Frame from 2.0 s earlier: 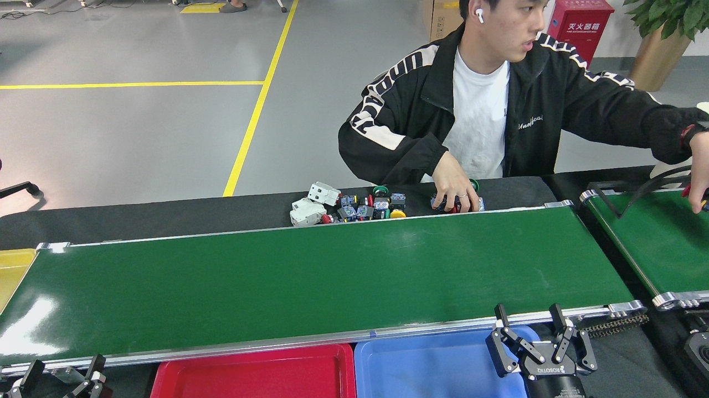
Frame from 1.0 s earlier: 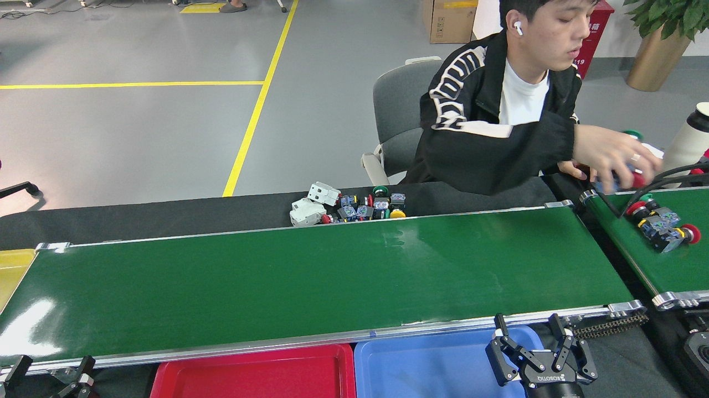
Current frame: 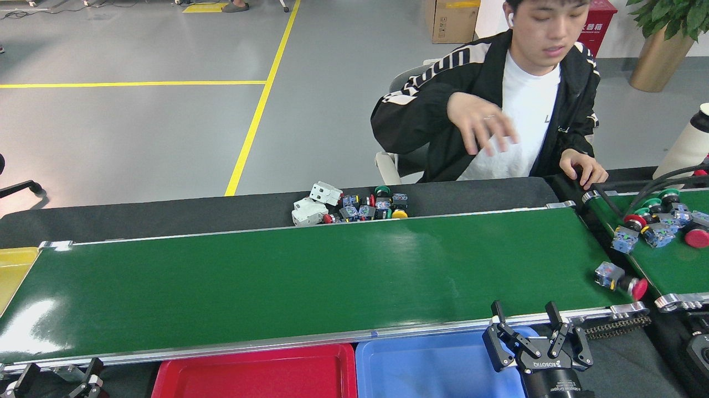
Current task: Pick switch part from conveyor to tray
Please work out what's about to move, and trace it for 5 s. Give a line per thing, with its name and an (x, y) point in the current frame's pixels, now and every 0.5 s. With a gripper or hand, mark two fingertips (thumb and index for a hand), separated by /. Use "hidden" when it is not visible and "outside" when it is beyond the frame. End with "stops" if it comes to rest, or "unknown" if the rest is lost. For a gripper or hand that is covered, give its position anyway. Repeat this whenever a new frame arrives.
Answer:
red push-button switch: (620, 281) (601, 288) (578, 291) (555, 293) (536, 296) (525, 297) (490, 297) (366, 362) (287, 392) (275, 396) (274, 397)
red push-button switch: (628, 234) (605, 246) (580, 252) (557, 253) (540, 256) (522, 259) (502, 261) (481, 263) (458, 265) (434, 266) (411, 267)
red push-button switch: (698, 231) (681, 234) (662, 239) (640, 248) (621, 265) (601, 273) (579, 275) (558, 278) (536, 280) (511, 280) (487, 282)
green push-button switch: (652, 228) (633, 236) (610, 249) (588, 257) (572, 261) (554, 263) (533, 265) (511, 267) (489, 269) (465, 271) (441, 271)
green push-button switch: (661, 217) (649, 225) (628, 235) (602, 243) (588, 250) (571, 253) (551, 255) (530, 257) (507, 259) (483, 261) (460, 262)
green push-button switch: (676, 208) (662, 211) (644, 216) (623, 223) (609, 234) (595, 242) (577, 246) (557, 249) (536, 251) (512, 252) (489, 253)
green push-button switch: (383, 199) (386, 201) (403, 199) (474, 193) (635, 181) (702, 214) (702, 239) (682, 242) (655, 246) (618, 274) (590, 305)
green push-button switch: (380, 214) (387, 214) (397, 214) (463, 207) (623, 186) (686, 205) (673, 224) (651, 231) (615, 241) (588, 249) (565, 249)
yellow push-button switch: (400, 207) (407, 207) hidden hidden hidden (684, 205) (677, 207) (666, 215) (655, 219) (639, 227) (614, 238)
white circuit breaker: (326, 193) (326, 193) (324, 193) (323, 193) (326, 193) (329, 193) (330, 193) (335, 193) (502, 149) (691, 227) (675, 232)
red push-button switch: (359, 201) (370, 203) (373, 201) (372, 199) (375, 199) (383, 202) (402, 204) stops
red push-button switch: (340, 217) (349, 211) stops
red push-button switch: (362, 216) (349, 219) (340, 222) stops
hand on the left: (504, 121)/(517, 142) (432, 164)/(431, 179) (389, 185)/(380, 196) (382, 186)/(372, 196) (385, 186)/(375, 196) (396, 188)/(388, 198) (365, 197)/(337, 191) (358, 203)/(327, 195) (514, 143)/(519, 146) (649, 211)/(657, 223) (440, 168)/(424, 186)
hand on the right: (573, 177)/(583, 185) (451, 190)/(452, 196) (405, 193)/(400, 205) (470, 189)/(471, 202) (622, 189)/(644, 185) (674, 157)/(703, 163) (536, 164)/(545, 174) (498, 185)/(499, 193) (497, 188)/(498, 196) (499, 189)/(499, 197) (491, 186)/(493, 195)
robot's left gripper: (38, 367)/(97, 363) (41, 368)/(99, 364) (40, 370)/(98, 365) (40, 373)/(98, 369) (49, 373)/(106, 369) (50, 370)/(106, 367) (50, 370)/(106, 366) (56, 374)/(111, 369) (64, 374)/(117, 369) (52, 368)/(107, 365) (46, 369)/(101, 365)
robot's right gripper: (550, 304)/(499, 304) (548, 312)/(498, 311) (568, 319)/(518, 315) (590, 321)/(540, 317) (584, 296)/(537, 291) (536, 294)/(517, 294) (498, 288)/(497, 289) (374, 349)/(345, 378) (393, 308)/(356, 337) (520, 302)/(473, 305) (539, 320)/(487, 320)

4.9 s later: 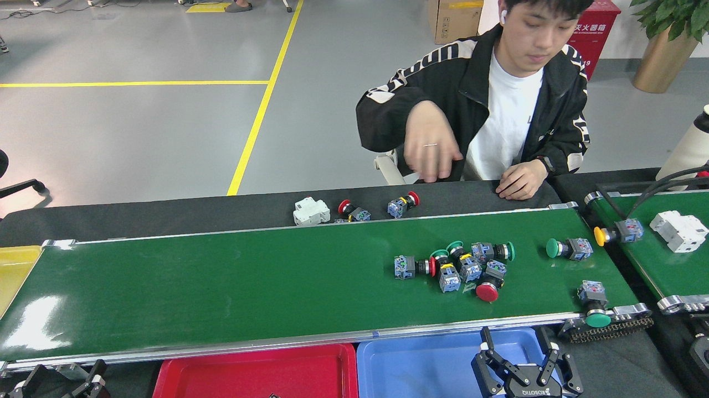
red push-button switch: (414, 266) (396, 269) (373, 270) (351, 272) (326, 273) (304, 275) (280, 277) (253, 278) (210, 282) (205, 363) (214, 394)
red push-button switch: (491, 281) (471, 284) (449, 283) (439, 257) (358, 311) (313, 323) (298, 332) (275, 356) (265, 375) (271, 375) (275, 374)
green push-button switch: (445, 271) (426, 273) (404, 268) (383, 268) (358, 270) (335, 272) (311, 273) (286, 276) (266, 280) (250, 280) (232, 281)
green push-button switch: (463, 262) (446, 263) (424, 264) (416, 247) (329, 311) (307, 369) (302, 381) (298, 383) (298, 385) (304, 383) (308, 382)
green push-button switch: (493, 252) (475, 254) (453, 255) (438, 253) (414, 251) (393, 252) (369, 254) (341, 256) (316, 258) (302, 260) (285, 261)
green push-button switch: (594, 304) (574, 307) (551, 310) (529, 311) (502, 311) (478, 312) (453, 314) (422, 315) (395, 317) (377, 320) (376, 312)
green push-button switch: (568, 249) (551, 252) (530, 254) (511, 255) (486, 255) (466, 257) (442, 258) (413, 258) (388, 260) (374, 263) (357, 265)
yellow push-button switch: (618, 232) (598, 260) (577, 263) (556, 264) (531, 263) (509, 265) (485, 265) (456, 265) (431, 266) (416, 270) (399, 273)
white circuit breaker: (679, 231) (657, 235) (647, 243) (615, 255) (587, 257) (567, 260) (543, 261) (514, 260) (489, 262) (476, 266) (459, 269)
white circuit breaker: (311, 212) (315, 212) (317, 211) (318, 211) (314, 205) (544, 169) (656, 212) (657, 235) (622, 236) (596, 256) (578, 265)
red push-button switch: (403, 205) (407, 205) (423, 206) (467, 191) (633, 226) (646, 246) (609, 258) (573, 263) (549, 266) (537, 272) (521, 276)
red push-button switch: (353, 211) (360, 211) (399, 204) (441, 186) (624, 212) (653, 225) (616, 232) (559, 238) (520, 242) (508, 248) (493, 251)
red push-button switch: (342, 222) (346, 222) hidden hidden (696, 224) (682, 239) (655, 241) (598, 239) (559, 239) (549, 246) (535, 250)
hand on the left: (459, 158)/(445, 177) (369, 207)/(343, 221) (371, 191)/(364, 200) (343, 214)/(326, 219) (332, 211)/(312, 213) (547, 164)/(559, 166) (588, 138)/(607, 151) (479, 155)/(485, 169) (394, 180)/(390, 187) stops
hand on the right: (497, 188)/(498, 196) (463, 181)/(468, 193) (409, 192)/(402, 210) (445, 185)/(452, 194) (618, 217)/(646, 223) outside (520, 172)/(530, 177) (496, 174)/(502, 178) (468, 175)/(472, 180) (471, 177)/(475, 183) (477, 179)/(481, 184)
robot's left gripper: (48, 370)/(103, 367) (54, 366)/(107, 366) (55, 366)/(109, 366) (133, 327)/(179, 340) (234, 294)/(275, 311) (241, 291)/(281, 307) (249, 276)/(289, 290) (249, 266)/(274, 275) (225, 272)/(232, 274) (198, 365)/(210, 374) (173, 362)/(213, 388)
robot's right gripper: (539, 330)/(488, 330) (488, 286)/(441, 289) (446, 281)/(436, 281) (436, 263)/(436, 263) (334, 320)/(333, 320) (351, 333)/(303, 365) (470, 255)/(418, 259) (543, 286)/(488, 277) (517, 321)/(462, 318) (404, 319)/(357, 330) (377, 311)/(376, 311)

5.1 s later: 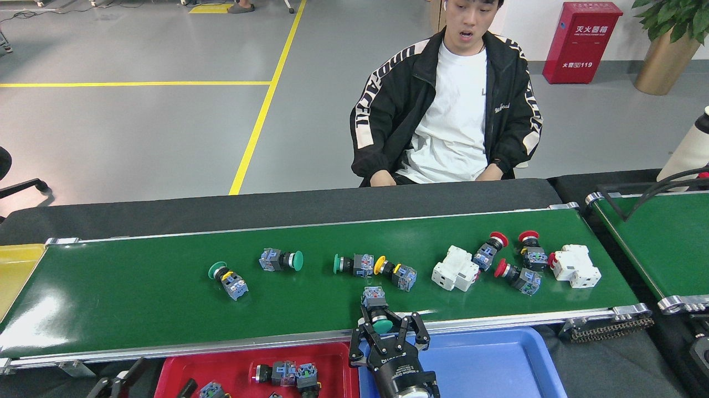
red push-button switch: (216, 396) (210, 397) (208, 397) (199, 397) (205, 396) (216, 394) (210, 396) (208, 397) (201, 397) stops
red push-button switch: (276, 374) (273, 375) (269, 375) (261, 378) (265, 375) (276, 369) (283, 362) (281, 360) (273, 364) stops
green push-button switch: (228, 281) (203, 284) (177, 286) (141, 293) (140, 310) (193, 368) (263, 385) (261, 387) (254, 390) stops
green push-button switch: (281, 261) (256, 263) (231, 265) (197, 271) (180, 271) (173, 265) (158, 264) (127, 268) (90, 278) (66, 282) (46, 282)
green push-button switch: (377, 310) (330, 365) (319, 393) (312, 395) (316, 393) (325, 391) (330, 392) (326, 393) (319, 394) stops
green push-button switch: (353, 265) (329, 267) (304, 269) (271, 274) (253, 274) (244, 271) (228, 270) (198, 275) (161, 282) (151, 277) (146, 273)
yellow push-button switch: (395, 273) (371, 275) (346, 276) (313, 280) (294, 281) (285, 280) (267, 280) (238, 283) (202, 291) (191, 282) (181, 280)
white circuit breaker: (455, 270) (431, 272) (406, 272) (373, 274) (355, 275) (346, 276) (347, 272) (403, 281) (516, 355) (507, 369) (504, 371)
white circuit breaker: (575, 266) (552, 269) (527, 269) (493, 265) (475, 270) (468, 275) (450, 277) (421, 278) (388, 279) (365, 281) (344, 283)
red push-button switch: (517, 276) (493, 278) (468, 280) (435, 279) (417, 281) (407, 284) (395, 284) (367, 287) (332, 290) (308, 291) (287, 293)
red push-button switch: (490, 251) (466, 253) (442, 254) (410, 254) (393, 256) (385, 257) (371, 257) (345, 259) (312, 262) (289, 264) (268, 265)
red push-button switch: (532, 251) (510, 252) (486, 252) (453, 251) (436, 254) (429, 258) (413, 260) (386, 260) (352, 263) (329, 264) (310, 266)
hand on the left: (397, 184)/(392, 189) (395, 184)/(390, 189) (392, 184)/(388, 189) (381, 184)/(377, 189) (386, 184)/(382, 189) (401, 184)/(396, 189) (405, 184)/(400, 189) (400, 183)/(396, 189) (389, 182)/(385, 188) stops
hand on the right: (477, 179)/(482, 184) (475, 178)/(480, 184) (473, 178)/(477, 184) (461, 176)/(465, 180) (468, 177)/(472, 181) (486, 180)/(490, 185) (490, 181)/(494, 186) (484, 180)/(488, 184) (471, 177)/(475, 182) stops
robot's left gripper: (150, 363)/(194, 383) (70, 367)/(126, 366) (133, 323)/(182, 326) (132, 289)/(162, 289) (143, 292)/(146, 292) (204, 354)/(220, 366) (183, 350)/(221, 375) (69, 365)/(121, 361) (109, 312)/(158, 309) (131, 282)/(175, 279) (153, 269)/(159, 270)
robot's right gripper: (376, 307)/(376, 307) (359, 357)/(312, 393) (398, 280)/(347, 299) (483, 316)/(432, 319) (411, 284)/(365, 298) (370, 275)/(342, 284) (345, 275)/(342, 276) (423, 280)/(420, 282) (533, 347)/(511, 366) (538, 305)/(504, 326) (508, 272)/(462, 274)

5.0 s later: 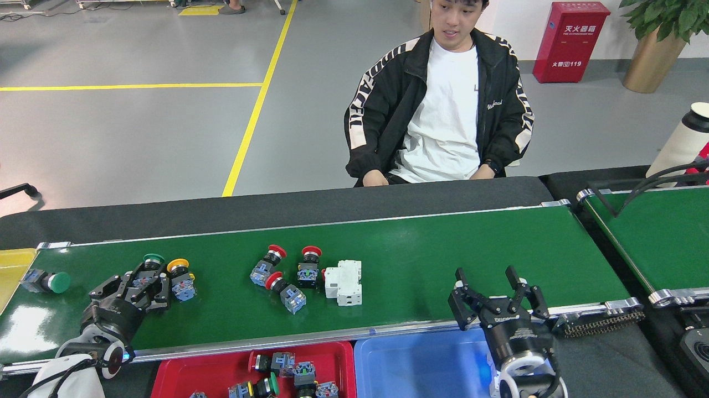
red push-button switch: (273, 364) (273, 364) (273, 365) (273, 365) (274, 365) (261, 370) (244, 376) (243, 377) (250, 373) (258, 371) (266, 369)
green push-button switch: (254, 390) (254, 390) (254, 391) (255, 391) (255, 391) (247, 394) (238, 397) (236, 397) (240, 397) (242, 397) (249, 395)
green push-button switch: (305, 380) (305, 380) (305, 381) (306, 381) (306, 381) (294, 385) (280, 389) (279, 389) (285, 388) (292, 387) (299, 385)
green push-button switch: (45, 282) (15, 282) hidden hidden hidden hidden hidden hidden hidden hidden hidden
green push-button switch: (319, 392) (319, 392) (319, 393) (320, 394) (320, 394) (310, 395) (299, 397) (298, 397) (303, 397) (310, 397) (316, 395)
green push-button switch: (146, 273) (117, 324) (181, 378) hidden hidden hidden hidden hidden hidden hidden hidden
yellow push-button switch: (181, 280) (159, 283) (138, 285) (115, 287) (90, 288) (46, 304) (4, 321) (12, 314) (76, 335) (183, 377) (215, 381)
white circuit breaker: (504, 371) (504, 371) (505, 372) (506, 373) (506, 373) (494, 369) (477, 361) (475, 359) (485, 362) (495, 368) (504, 371)
white circuit breaker: (343, 283) (320, 285) (298, 288) (276, 290) (250, 292) (210, 302) (164, 315) (137, 320) (124, 318) (108, 316) (95, 312)
red push-button switch: (286, 293) (262, 295) (238, 298) (215, 301) (188, 303) (146, 315) (97, 333) (72, 341) (100, 353) (91, 357) (76, 352)
red push-button switch: (267, 265) (244, 268) (222, 270) (200, 272) (175, 274) (133, 285) (83, 303) (59, 307) (64, 296) (50, 294) (39, 288)
red push-button switch: (309, 266) (286, 269) (264, 271) (242, 274) (217, 276) (178, 286) (130, 301) (103, 306) (91, 307) (76, 304) (65, 299)
hand on the left: (389, 182)/(384, 188) (389, 182)/(384, 188) (390, 182)/(385, 188) (391, 182)/(386, 188) (391, 182)/(387, 188) (375, 182)/(371, 188) (353, 183)/(349, 189) (351, 184)/(347, 190) (359, 183)/(355, 189) (369, 182)/(365, 189) (379, 183)/(375, 189)
hand on the right: (471, 177)/(475, 182) (471, 177)/(475, 182) (472, 177)/(476, 182) (473, 177)/(477, 182) (473, 177)/(477, 182) (457, 174)/(461, 179) (433, 171)/(437, 176) (430, 171)/(434, 177) (438, 172)/(443, 177) (450, 174)/(455, 178) (461, 176)/(465, 180)
robot's left gripper: (153, 270)/(159, 270) (95, 299)/(100, 299) (195, 378)/(213, 393) (149, 376)/outside (49, 391)/(104, 382) outside/(44, 330) outside/(32, 318) (6, 313)/(10, 311) (84, 335)/(88, 336) (194, 380)/(199, 384) (184, 377)/outside
robot's right gripper: (507, 274)/(460, 276) (530, 318)/(480, 323) (533, 320)/(483, 325) (533, 321)/(483, 325) (533, 320)/(483, 325) (517, 316)/(469, 323) (496, 301)/(449, 311) (497, 301)/(450, 311) (537, 296)/(487, 300) (556, 304)/(505, 305) (556, 305)/(505, 306)

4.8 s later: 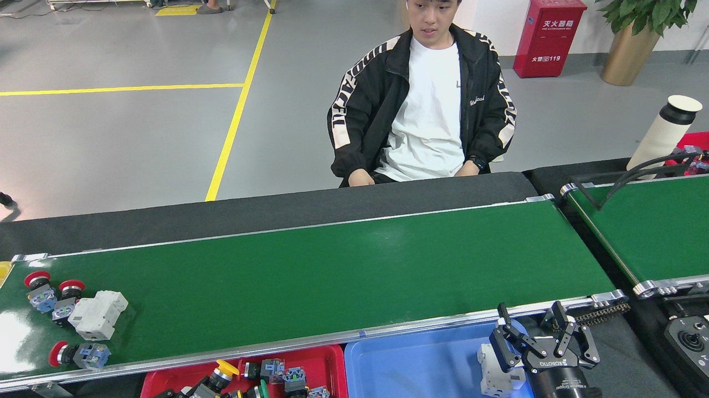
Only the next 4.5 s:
red push-button switch: (261, 370) (273, 365) (278, 363) stops
green push-button switch: (246, 396) (255, 393) (259, 391) (257, 391) (255, 392) (258, 392) stops
green push-button switch: (296, 386) (305, 383) (309, 381) (308, 381) (305, 382) (308, 382) stops
white circuit breaker: (500, 369) (511, 374) (516, 375) (513, 374) (511, 374) (514, 375) stops
white circuit breaker: (97, 315) (90, 307) (72, 303) (51, 305) (67, 312) (102, 336) (84, 345) (58, 347) (29, 351) (29, 346)
red push-button switch: (80, 355) (69, 346) (50, 338) (30, 335) (36, 339) (113, 371) (188, 393) hidden hidden hidden
red push-button switch: (41, 292) (37, 283) (22, 285) (6, 294) hidden hidden hidden hidden hidden hidden
red push-button switch: (68, 302) (61, 294) (45, 291) (18, 295) (3, 295) (4, 290) stops
hand on the left: (374, 182)/(370, 189) (388, 183)/(384, 189) (395, 184)/(390, 189) (392, 184)/(388, 189) (389, 184)/(384, 189) (394, 184)/(390, 189) stops
hand on the right: (455, 175)/(460, 179) (470, 178)/(475, 182) (477, 179)/(482, 184) (474, 178)/(479, 184) (471, 177)/(476, 183) (476, 179)/(481, 183) stops
robot's left gripper: (196, 381)/outside (108, 376)/(155, 390) (31, 358)/(88, 346) (16, 330)/(45, 325) (47, 322)/(49, 321) (137, 351)/(139, 352) (187, 376)/outside (178, 376)/outside (74, 392)/(125, 393) (50, 390)/(104, 382)
robot's right gripper: (556, 305)/(505, 306) (559, 306)/(508, 307) (577, 310)/(525, 309) (569, 311)/(518, 311) (567, 311)/(516, 311) (567, 311)/(516, 311) (567, 311)/(516, 311) (563, 311)/(512, 311) (564, 311)/(513, 311) (550, 302)/(500, 303)

